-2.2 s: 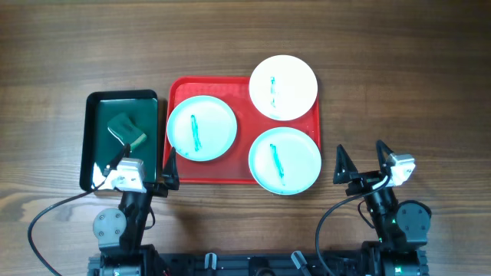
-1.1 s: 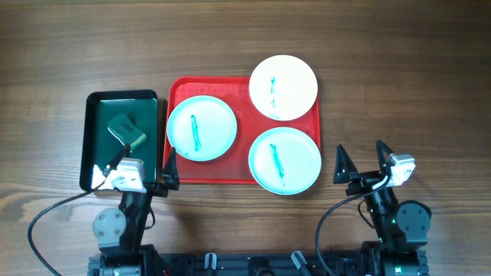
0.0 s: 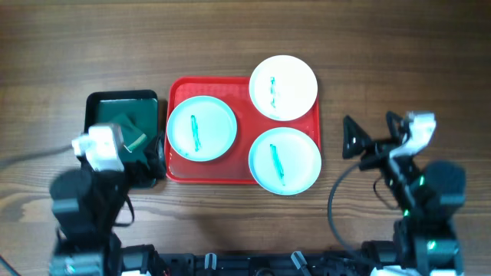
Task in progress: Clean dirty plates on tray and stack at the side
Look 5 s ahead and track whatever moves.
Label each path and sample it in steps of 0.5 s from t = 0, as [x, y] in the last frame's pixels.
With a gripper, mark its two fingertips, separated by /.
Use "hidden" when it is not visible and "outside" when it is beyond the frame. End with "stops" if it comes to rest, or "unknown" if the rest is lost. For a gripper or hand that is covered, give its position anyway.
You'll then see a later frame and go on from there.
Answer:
green sponge: [127, 131] [127, 131] [127, 131] [127, 131] [127, 131] [127, 131] [130, 132] [134, 133] [133, 120] [160, 122] [197, 140]
light teal plate: [202, 128] [202, 128] [202, 128] [202, 129] [202, 131] [202, 132] [202, 132] [202, 132] [202, 135] [204, 136] [206, 137]
robot's left gripper: [114, 128]/[157, 127] [147, 111]/[179, 100] [111, 138]/[144, 114] [90, 140]/[123, 114] [99, 144]/[127, 121] [118, 138]/[125, 130] [124, 134]/[131, 128] [134, 138]/[142, 131] [131, 130]/[131, 130] [158, 108]/[158, 108] [196, 134]/[197, 134]
robot's right gripper: [346, 114]/[386, 110] [330, 89]/[367, 94] [268, 108]/[294, 110] [230, 119]/[244, 116] [233, 122]/[234, 122] [233, 122]/[234, 122] [233, 122]/[234, 122] [233, 122]/[234, 122] [232, 125]/[232, 125] [239, 127]/[239, 127] [237, 127]/[237, 127]

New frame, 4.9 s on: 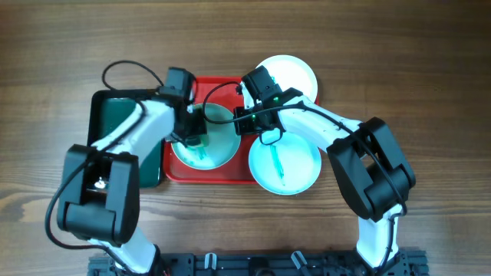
green sponge: [196, 138] [198, 144] [188, 142] [197, 144] [204, 129] [214, 133] [191, 145] [191, 121] [174, 112] [160, 104] [160, 104]
light teal plate: [206, 136] [207, 139] [205, 139] [207, 138] [205, 133] [205, 136] [205, 137] [208, 134] [228, 117] [243, 101] [243, 95]
robot's left gripper: [197, 133]/[197, 133] [210, 141]/[211, 141] [187, 133]/[187, 133] [219, 148]/[219, 148] [190, 139]/[190, 139] [215, 118]/[215, 118] [201, 152]/[201, 151] [185, 105]/[186, 105] [161, 96]/[161, 96] stops
robot's right gripper: [237, 127]/[237, 127] [237, 127]/[238, 127] [236, 127]/[236, 127] [237, 126]/[237, 126] [236, 126]/[236, 126] [237, 127]/[237, 127] [236, 128]/[237, 128] [236, 130]/[236, 130] [257, 103]/[257, 103] [258, 92]/[258, 91] [250, 82]/[250, 82]

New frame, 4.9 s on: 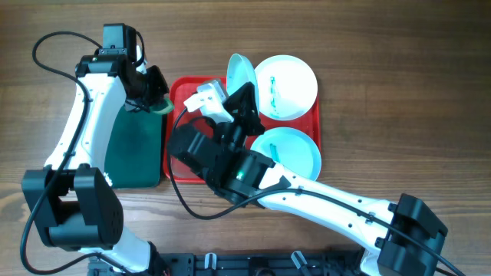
light teal plate: [242, 94] [242, 104] [234, 123] [231, 133] [231, 132] [230, 132] [224, 134] [221, 132] [229, 117] [237, 101] [242, 92]
light blue plate: [285, 161] [285, 161] [285, 160] [288, 157] [292, 154] [296, 152] stops
robot's right gripper: [250, 82]/[250, 82] [247, 83]/[247, 83] [248, 110]/[248, 110] [283, 99]/[288, 99] [263, 122]/[275, 123] [259, 125]/[263, 125] [257, 126]/[262, 126] [246, 127]/[254, 126] [248, 127]/[249, 127] [267, 92]/[267, 91] [265, 90]/[265, 90]

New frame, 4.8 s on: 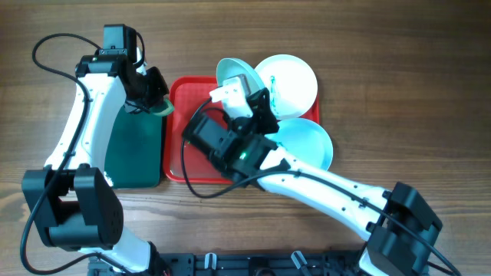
light teal plate: [242, 92] [243, 92] [261, 96] [305, 107] [349, 117] [376, 123] stops
light blue plate: [296, 152] [296, 152] [296, 152] [296, 152] [296, 152] [296, 151] [295, 148] [294, 145] [283, 137] [247, 133] [225, 132]
robot's right gripper: [266, 89]/[266, 89] [266, 89]/[266, 89] [272, 100]/[272, 100] [357, 89]/[358, 89] [413, 131]/[413, 131] [396, 134]/[410, 146] [336, 133]/[355, 138] [328, 144]/[329, 144] [322, 143]/[322, 143] [262, 143]/[262, 143] [246, 131]/[262, 134]

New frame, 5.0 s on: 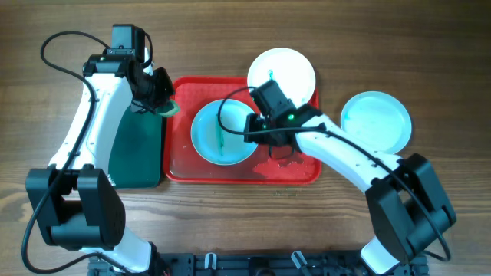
green sponge: [166, 107] [168, 108] [187, 117] [206, 134] [202, 140] [199, 137] [205, 135] [221, 137] [221, 138] [201, 133] [204, 125]
light blue plate: [225, 132] [224, 132] [220, 135] [218, 138] [216, 139] [216, 136] [219, 132] [219, 131] [217, 134] stops
robot's left gripper: [167, 99]/[167, 99] [167, 98]/[167, 98] [184, 106]/[184, 106] [205, 126]/[205, 126] [217, 137]/[217, 137] [209, 145]/[209, 145] [220, 128]/[220, 128] [232, 143]/[233, 143] [224, 121]/[225, 121] [220, 143]/[221, 143] [204, 122]/[204, 122]
robot's right gripper: [246, 131]/[262, 134] [255, 128]/[259, 128] [249, 134]/[250, 134] [249, 134]/[250, 134] [249, 134]/[249, 134] [251, 133]/[251, 133] [252, 131]/[252, 131] [249, 133]/[250, 133] stops

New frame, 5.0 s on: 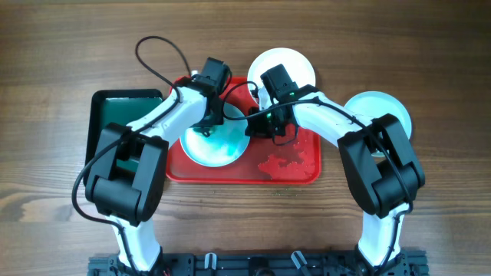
green sponge: [204, 125] [199, 146] [199, 134] [193, 111] [186, 101] [186, 103] [190, 105] stops
light blue plate: [215, 134] [212, 141] [212, 137] [212, 136] [227, 127] [246, 118] [258, 115] [256, 115] [255, 116] [254, 119] [252, 120]
robot's left gripper: [204, 122]/[204, 122] [207, 146]/[207, 146] [219, 142]/[219, 142] [189, 108]/[189, 108] [183, 92]/[183, 92] [185, 91]/[185, 91] [188, 96]/[189, 96] stops
robot's right gripper: [247, 134]/[247, 134] [244, 137]/[244, 137] [244, 136]/[244, 136] [245, 136]/[245, 136] [258, 122]/[259, 122] [282, 113]/[282, 113] [282, 109]/[282, 109] [277, 110]/[277, 110] [274, 112]/[275, 112] [273, 114]/[273, 114] [270, 115]/[271, 115]

